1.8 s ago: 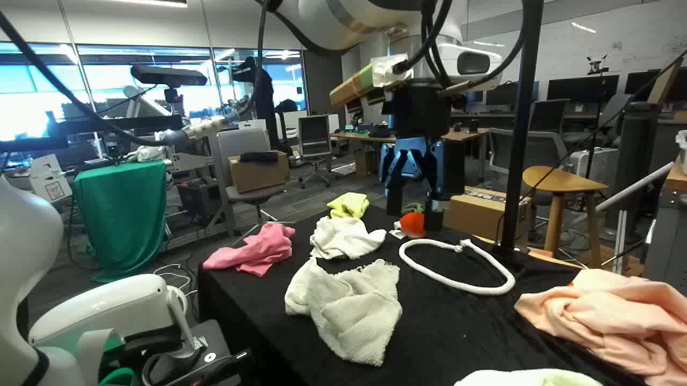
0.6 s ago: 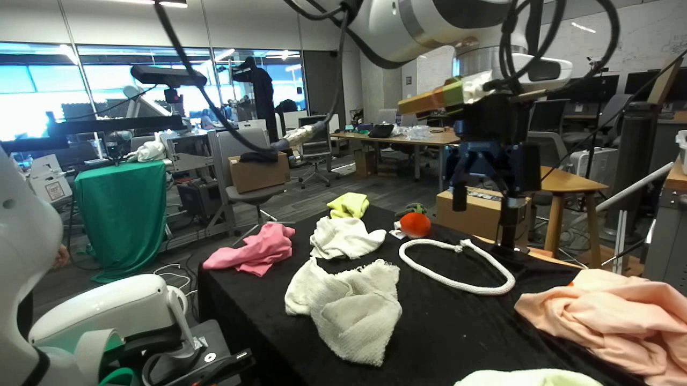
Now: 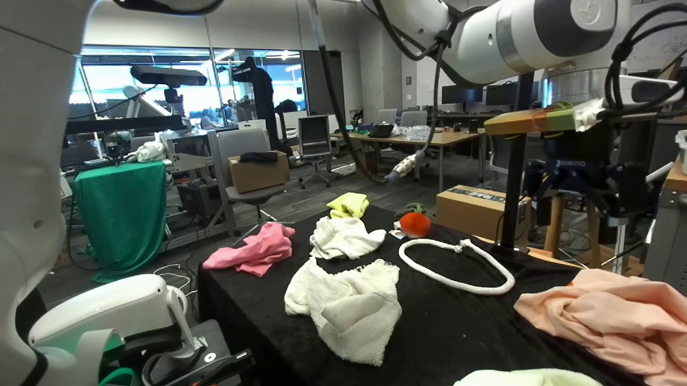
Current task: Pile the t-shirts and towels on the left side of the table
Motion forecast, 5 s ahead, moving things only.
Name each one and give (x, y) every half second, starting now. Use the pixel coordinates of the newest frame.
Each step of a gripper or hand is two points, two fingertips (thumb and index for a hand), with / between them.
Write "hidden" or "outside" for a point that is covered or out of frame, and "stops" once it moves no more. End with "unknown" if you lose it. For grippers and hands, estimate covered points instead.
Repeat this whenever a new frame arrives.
gripper: (608, 244)/(547, 227) (643, 237)/(578, 221) (667, 257)/(598, 237) (683, 290)/(611, 262) (661, 291)/(594, 262) (640, 293)/(578, 264) (615, 308)/(560, 277) (619, 344)/(562, 304) (607, 363)/(553, 320) (615, 349)/(561, 307) (622, 346)/(571, 305)

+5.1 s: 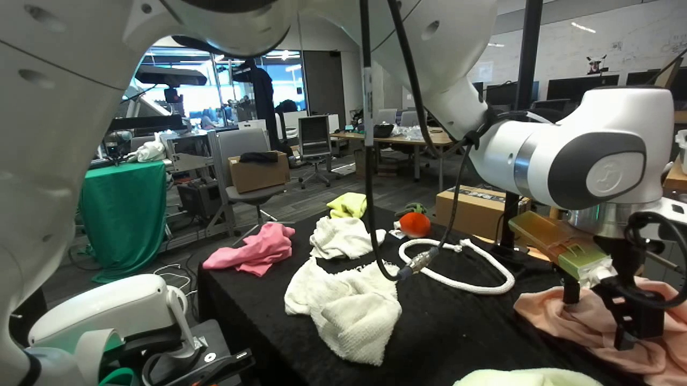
peach t-shirt: (616, 321) (616, 322) (616, 325) (617, 326) (619, 325) (609, 298) (575, 255) (521, 232) (458, 223) (410, 224) (423, 268)
gripper: (623, 347)/(572, 305) (641, 339)/(592, 299) (655, 345)/(605, 306) (655, 366)/(623, 338) (651, 349)/(646, 345) (636, 293)/(629, 290) (596, 226)/(588, 224) (508, 191)/(502, 190) (436, 184)/(431, 184) (421, 189)/(412, 190) (442, 194)/(412, 198)

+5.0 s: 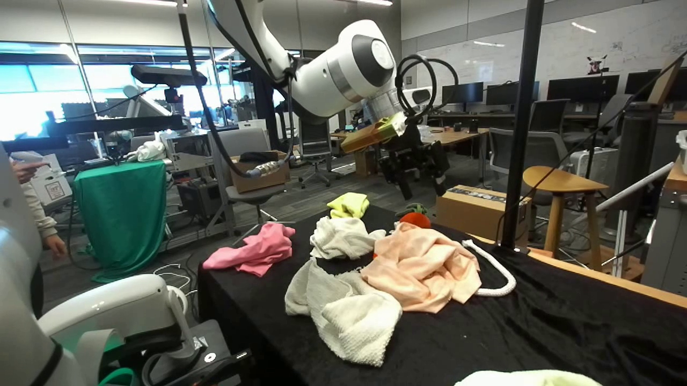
pale green towel: (528, 380) (528, 380) (528, 380) (528, 380) (528, 380) (528, 380) (528, 380) (528, 380) (528, 380) (528, 380) (521, 357)
gripper: (442, 194)/(412, 198) (453, 227)/(418, 229) (466, 288)/(430, 275) (474, 351)/(436, 319) outside/(454, 364) outside/(474, 384) outside/(466, 376) outside/(469, 372) outside/(475, 372) outside outside/(499, 383)

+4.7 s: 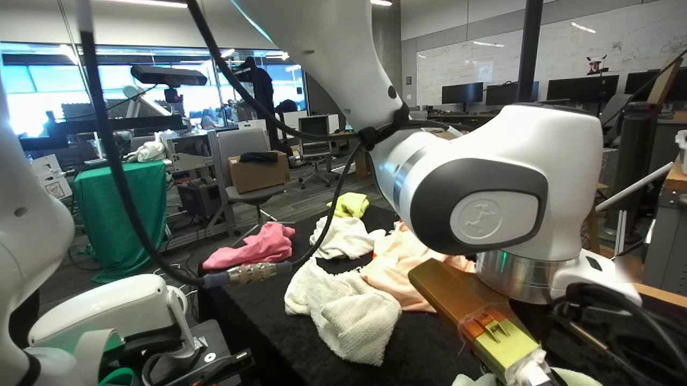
pale green towel: (528, 380) (514, 338) (501, 296) (464, 244) (425, 213) (409, 212) (401, 222) (393, 232) stops
hand on the left: outside outside (10, 155)/(19, 157) (29, 153)/(42, 155) (45, 152)/(60, 152) (47, 155)/(64, 156) (44, 161)/(63, 162) (41, 167)/(61, 168) outside outside outside
hand on the right: outside outside outside (60, 251)/(57, 260) (61, 250)/(56, 260) (62, 250)/(56, 260) (63, 250)/(57, 260) (63, 250)/(58, 259) (63, 249)/(58, 259) (59, 249)/(55, 258) (46, 247)/(43, 255)
gripper: outside (512, 355)/(507, 351) (497, 264)/(491, 261) (453, 198)/(450, 198) (416, 176)/(413, 175) (388, 180)/(385, 180) (384, 186)/(381, 184) (399, 197)/(382, 189) (399, 227)/(377, 218) (375, 244)/(353, 234) (352, 273)/(326, 259)

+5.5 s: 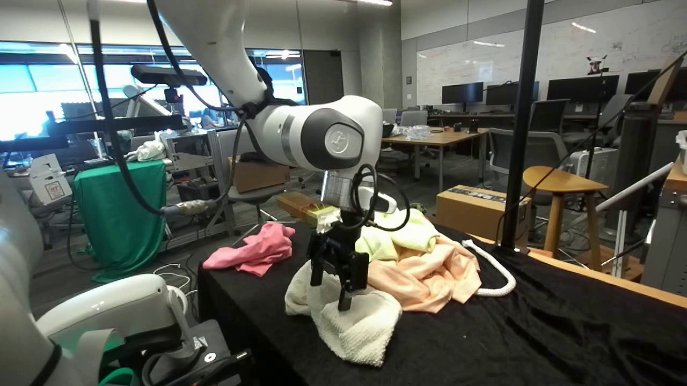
off-white textured towel: (348, 307) (348, 308) (348, 309) (348, 307) (350, 295) (362, 273) (369, 270) (368, 279) stops
hand on the left: outside outside outside outside outside outside (47, 152)/(65, 151) (57, 152)/(77, 151) (68, 154)/(88, 154) (82, 158)/(101, 158) (90, 161)/(109, 161)
hand on the right: outside outside outside outside outside outside (65, 247)/(61, 257) (61, 248)/(56, 257) (51, 249)/(46, 258) (42, 250)/(38, 257) outside
gripper: (344, 308)/(317, 286) (364, 325)/(335, 301) (363, 326)/(346, 310) (357, 309)/(356, 308) (361, 287)/(359, 285) (382, 224)/(380, 223) (398, 175)/(397, 174) (407, 164)/(406, 164) (383, 195)/(374, 192) (364, 199)/(342, 198) (364, 201)/(341, 201)

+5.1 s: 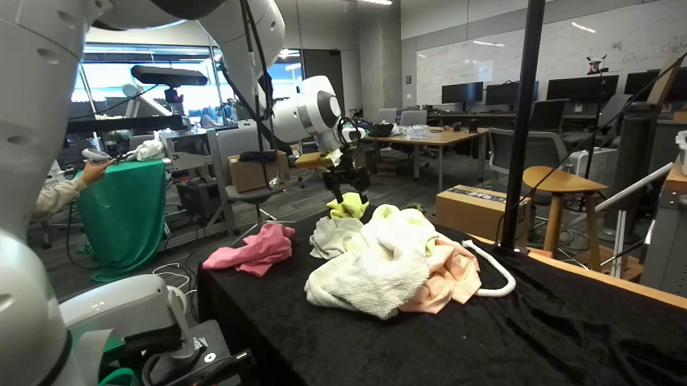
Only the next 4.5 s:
hand on the left: (91, 162)/(111, 162) (97, 165)/(116, 165) (99, 166)/(115, 164) (100, 167)/(115, 162) (102, 175)/(114, 170) (103, 177)/(115, 171) (105, 179)/(117, 172) (104, 177)/(115, 170) outside outside
gripper: (364, 202)/(342, 202) (359, 203)/(335, 203) (356, 205)/(331, 205) (354, 201)/(328, 202) (357, 202)/(333, 204) (367, 208)/(343, 210) (372, 210)/(354, 211) (367, 211)/(363, 212) (368, 209)/(364, 209) (380, 192)/(376, 192)

